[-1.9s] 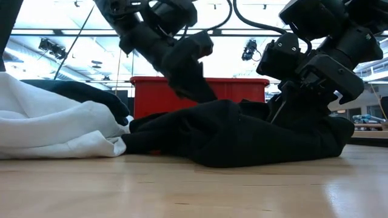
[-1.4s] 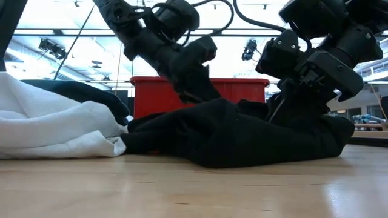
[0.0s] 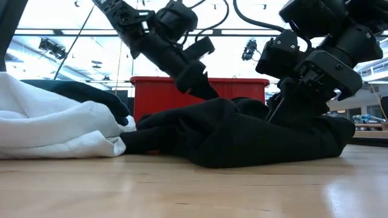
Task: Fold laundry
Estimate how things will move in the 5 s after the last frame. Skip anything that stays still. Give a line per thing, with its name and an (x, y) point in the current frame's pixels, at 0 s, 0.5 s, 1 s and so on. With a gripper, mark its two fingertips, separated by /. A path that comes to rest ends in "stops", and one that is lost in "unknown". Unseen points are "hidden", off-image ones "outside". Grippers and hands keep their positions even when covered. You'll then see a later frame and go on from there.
black sweatshirt: (242, 133) (242, 133) (242, 133) (245, 133) (257, 134) (256, 134) (253, 134) stops
robot's left gripper: (221, 102)/(221, 102) (229, 85)/(229, 83) (207, 116)/(205, 118) (196, 127)/(194, 129) (187, 132)/(185, 135) (198, 120)/(196, 121) (228, 96)/(231, 95) (219, 132)/(223, 134) (226, 91)/(229, 90) (193, 132)/(191, 137) (174, 106)/(171, 107)
robot's right gripper: (265, 141)/(259, 143) (262, 140)/(258, 142) (259, 135)/(256, 138) (235, 103)/(235, 102) (253, 119)/(257, 115) (255, 87)/(258, 90) (270, 134)/(273, 133) (265, 145)/(267, 143) stops

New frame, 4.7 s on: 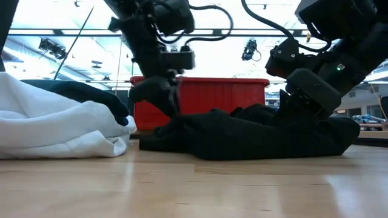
robot's left gripper: (182, 116)/(179, 121) (172, 120)/(167, 122) (160, 132)/(156, 137) (165, 101)/(160, 106) (183, 89)/(176, 92) (222, 82)/(221, 82) (228, 135)/(228, 141) (223, 141)/(223, 146) stops
robot's right gripper: (265, 147)/(268, 145) (265, 147)/(268, 145) (264, 146)/(267, 144) (264, 146)/(267, 144) (249, 112)/(252, 117) (248, 56)/(253, 62) (236, 113)/(241, 110) (253, 105)/(261, 100) (260, 83)/(261, 88) (309, 132)/(311, 129) (312, 104)/(314, 102)

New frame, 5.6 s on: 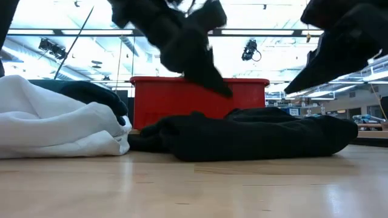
black sweatshirt: (246, 135) (246, 135) (246, 135) (245, 134) (238, 122) (233, 113) (234, 108) (238, 102) (238, 98) (224, 88) (179, 60)
robot's left gripper: (230, 96)/(232, 98) (230, 96)/(227, 89) (221, 116)/(223, 128) (214, 136)/(212, 151) (223, 115)/(223, 116) (227, 85)/(227, 85) (224, 86)/(225, 86) (248, 47)/(248, 46) (237, 49)/(236, 41) (168, 30)/(161, 23) outside
robot's right gripper: (289, 91)/(286, 92) (264, 106)/(263, 106) (265, 72)/(261, 79) (271, 64)/(263, 73) (269, 88)/(256, 79) (263, 88)/(242, 72) (267, 87)/(248, 69) (253, 135)/(241, 99) (239, 136)/(237, 131) (236, 105)/(234, 100) (180, 47)/(181, 46)

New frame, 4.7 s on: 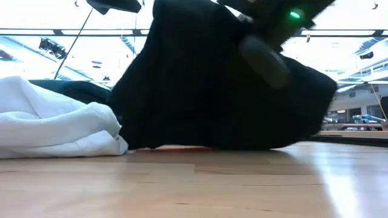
black sweatshirt: (215, 83) (155, 44) (94, 26) (65, 35) (57, 54) (49, 73) (50, 83) stops
robot's left gripper: (145, 10)/outside outside outside outside outside outside outside outside outside outside (89, 61)/(87, 62)
robot's right gripper: (214, 83)/(214, 80) outside/(158, 2) outside outside outside (47, 18)/(49, 25) (71, 75)/(73, 85) (77, 75)/(83, 102) (105, 79)/(116, 103) (142, 59)/(156, 74) (87, 27)/(104, 44)

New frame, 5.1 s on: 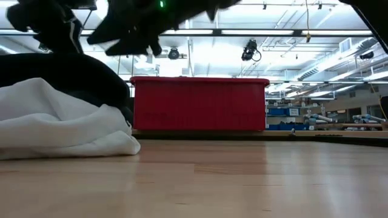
robot's left gripper: (87, 68)/(84, 69) (48, 71)/(42, 68) (1, 53)/outside (20, 60)/(7, 55) (67, 81)/(65, 86) (99, 80)/(100, 87) (116, 51)/(117, 56) (144, 35)/(140, 32) (131, 28)/(123, 25) (140, 46)/(139, 46) (143, 48)/(144, 48)
robot's right gripper: (90, 40)/(107, 52) (104, 56)/(114, 64) (109, 68)/(118, 74) (148, 52)/(155, 57) (135, 39)/(139, 52) (131, 35)/(136, 47) (133, 41)/(139, 53) (174, 40)/(179, 48) (202, 42)/(208, 46) (207, 47)/(215, 46) (206, 43)/(212, 45)

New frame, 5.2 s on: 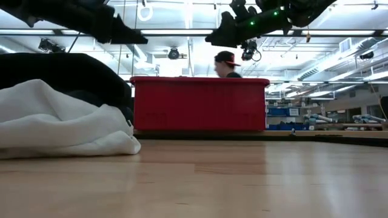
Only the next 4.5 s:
robot's left gripper: (146, 43)/(147, 43) (149, 41)/(153, 40) (152, 48)/(155, 46) (130, 49)/(137, 45) (140, 50)/(147, 45) (155, 69)/(162, 67) (150, 86)/(157, 83) (143, 89)/(150, 86) (143, 83)/(149, 81) (150, 74)/(156, 71)
robot's right gripper: (205, 40)/(210, 44) (206, 41)/(211, 42) (207, 46)/(211, 48) (209, 42)/(214, 47) (229, 44)/(234, 48) (244, 64)/(251, 66) (241, 77)/(246, 79) (244, 77)/(249, 81) (246, 72)/(251, 77) (239, 63)/(244, 67)

